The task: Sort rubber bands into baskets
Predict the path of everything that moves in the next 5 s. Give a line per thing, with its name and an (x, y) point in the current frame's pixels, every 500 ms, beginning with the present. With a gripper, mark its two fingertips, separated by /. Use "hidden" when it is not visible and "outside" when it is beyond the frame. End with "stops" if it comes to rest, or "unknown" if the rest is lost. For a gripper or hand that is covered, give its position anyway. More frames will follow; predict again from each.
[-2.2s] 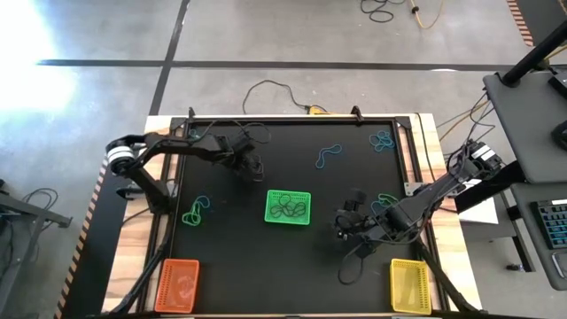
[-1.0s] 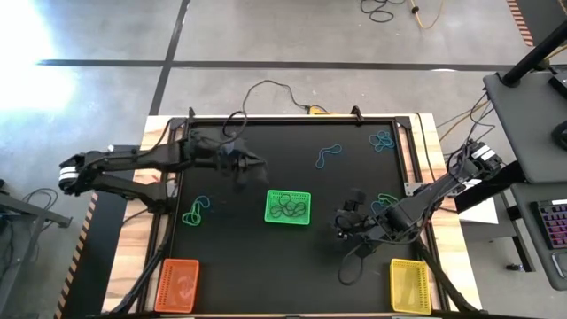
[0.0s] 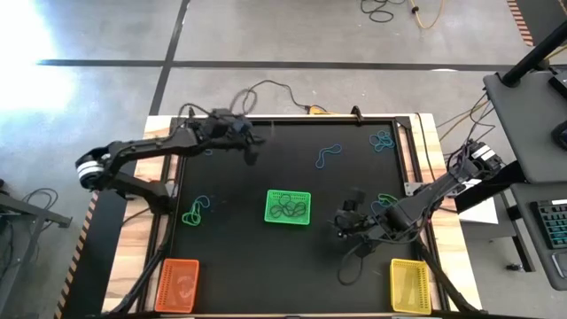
black rubber band: (271, 133) (270, 175) (261, 172) (260, 172) (260, 172) (260, 171) (259, 168) (257, 155) (268, 143) (285, 168) (278, 192)
black rubber band: (267, 140) (267, 155) (261, 166) (258, 165) (254, 164) (253, 164) (253, 164) (254, 164) stops
left gripper: (265, 142)/(265, 140) (264, 141)/(264, 138) (254, 163)/(256, 161) (246, 166)/(248, 164) (242, 168)/(243, 166) (240, 168)/(242, 166) (240, 168)/(242, 167) (243, 168)/(244, 166) (245, 166)/(247, 164) stops
right gripper: (331, 227)/(334, 212) (323, 215)/(325, 200) (290, 186)/(289, 172) (264, 171)/(263, 159) (259, 172)/(258, 163) (258, 171)/(257, 164) (258, 164)/(258, 161) (259, 146)/(259, 144) (269, 135)/(269, 132) (287, 161)/(287, 159) (280, 187)/(280, 184)

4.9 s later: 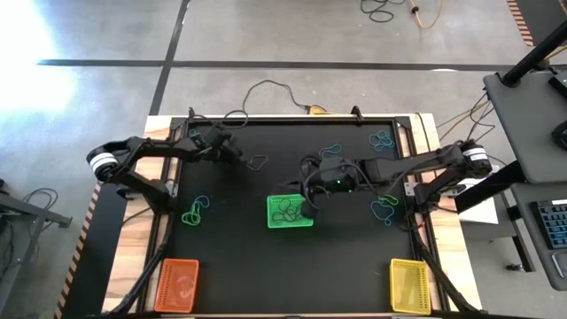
black rubber band: (276, 191) (283, 195) (287, 202) (286, 208) (287, 210) (287, 211) stops
left gripper: (246, 164)/(248, 162) (248, 172)/(250, 166) (254, 181)/(253, 170) (260, 186)/(253, 172) (260, 180)/(250, 167) (259, 173)/(250, 162) (258, 167)/(253, 158) (258, 164)/(257, 158) (260, 169)/(261, 166) (263, 175)/(263, 172) (264, 175)/(264, 172)
right gripper: (279, 186)/(279, 183) (286, 190)/(286, 187) (288, 198)/(288, 195) (284, 207)/(283, 202) (286, 208)/(284, 198) (300, 208)/(298, 196) (315, 214)/(315, 200) stops

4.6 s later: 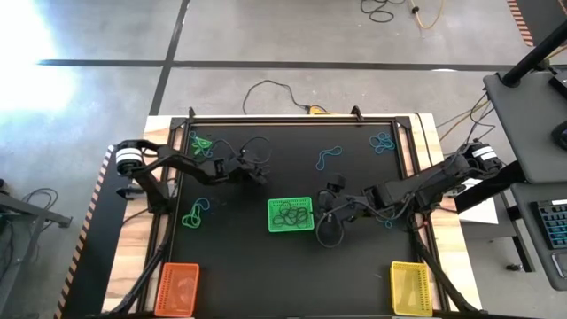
black rubber band: (288, 214) (288, 214) (288, 214) (288, 214) (288, 214) (288, 214) (288, 214) (288, 209) (287, 202) stops
black rubber band: (260, 169) (260, 171) (264, 179) (278, 200) (292, 213) (296, 214) (296, 214) (295, 211) (294, 204) stops
green plastic basket: (291, 214) (291, 214) (291, 214) (291, 214) (291, 214) (291, 214) (291, 214) (290, 210) (289, 202) stops
left gripper: (263, 175)/(264, 173) (264, 175)/(265, 172) (267, 177)/(268, 174) (279, 194)/(279, 192) (294, 208)/(294, 206) (296, 214)/(299, 207) (294, 215)/(299, 206) (292, 213)/(297, 203) (291, 209)/(297, 199) (281, 198)/(286, 188) (251, 173)/(256, 163)
right gripper: (317, 213)/(317, 198) (317, 212)/(318, 197) (317, 211)/(318, 197) (318, 211)/(319, 197) (321, 213)/(322, 199) (323, 215)/(324, 201) (325, 216)/(326, 202) (327, 216)/(328, 202) stops

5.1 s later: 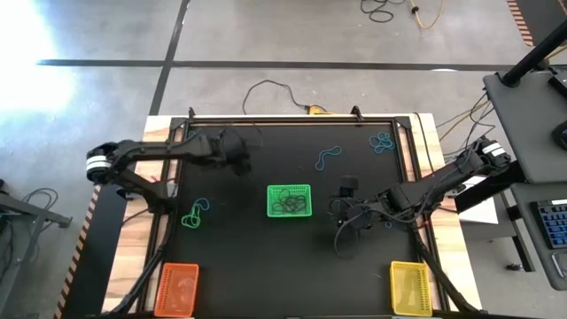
black rubber band: hidden (206, 141) (206, 141) (206, 141) (206, 141) (206, 141) (207, 140) (215, 134) (230, 127) (253, 144) (275, 161)
green rubber band: hidden (202, 143) (202, 143) (202, 143) (202, 143) (202, 143) (202, 143) (214, 148) (231, 147) hidden hidden
left gripper: (245, 168)/(250, 159) (222, 149)/(229, 140) (211, 130)/(221, 126) (208, 134)/(217, 131) (205, 138)/(214, 136) (207, 139)/(211, 138) (207, 136)/(210, 136) (214, 124)/(217, 123) (227, 118)/(229, 116) (251, 136)/(253, 135) (274, 155)/(277, 153)
right gripper: (330, 215)/(330, 201) (330, 215)/(330, 201) (330, 215)/(331, 201) (332, 215)/(333, 201) (333, 214)/(334, 200) (334, 214)/(335, 200) (335, 214)/(336, 199) (339, 210)/(340, 196) stops

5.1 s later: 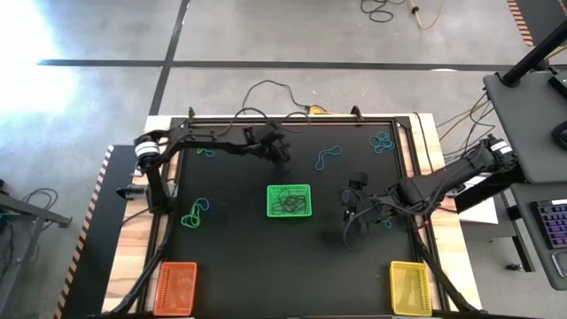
black rubber band: (280, 165) (283, 170) (286, 171) (293, 198) (290, 203) stops
left gripper: (279, 159)/(282, 157) (284, 163)/(285, 160) (286, 165)/(286, 164) (294, 191)/(294, 189) (289, 198)/(290, 195) (286, 201)/(288, 198) (290, 204)/(295, 199) (285, 202)/(293, 194) (276, 198)/(281, 188) (267, 200)/(270, 186) (267, 201)/(268, 187)
right gripper: (340, 209)/(341, 195) (337, 196)/(339, 182) (335, 188)/(337, 172) (333, 186)/(336, 171) (333, 186)/(336, 171) (333, 186)/(336, 171) (334, 188)/(337, 173) (337, 190)/(339, 175) (337, 186)/(337, 172) (333, 178)/(333, 165) (329, 173)/(329, 161)

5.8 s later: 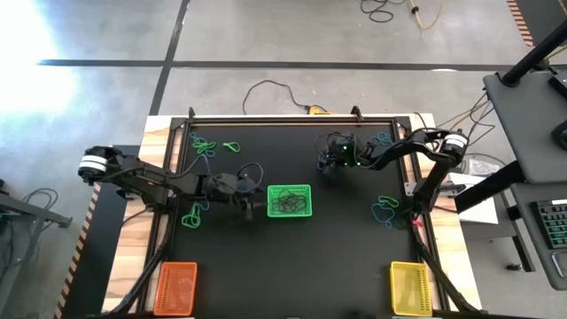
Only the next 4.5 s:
blue rubber band: (328, 157) (330, 159) (333, 171) (332, 192) (337, 202) (342, 212) (346, 219) (346, 220) (342, 219) (324, 214)
right gripper: (324, 165)/(324, 155) (326, 163)/(326, 160) (331, 168)/(331, 165) (339, 186)/(339, 184) (340, 196)/(340, 193) (341, 206)/(341, 203) (341, 212)/(341, 210) (340, 213)/(340, 210) (334, 211)/(334, 209) (319, 208)/(320, 206)

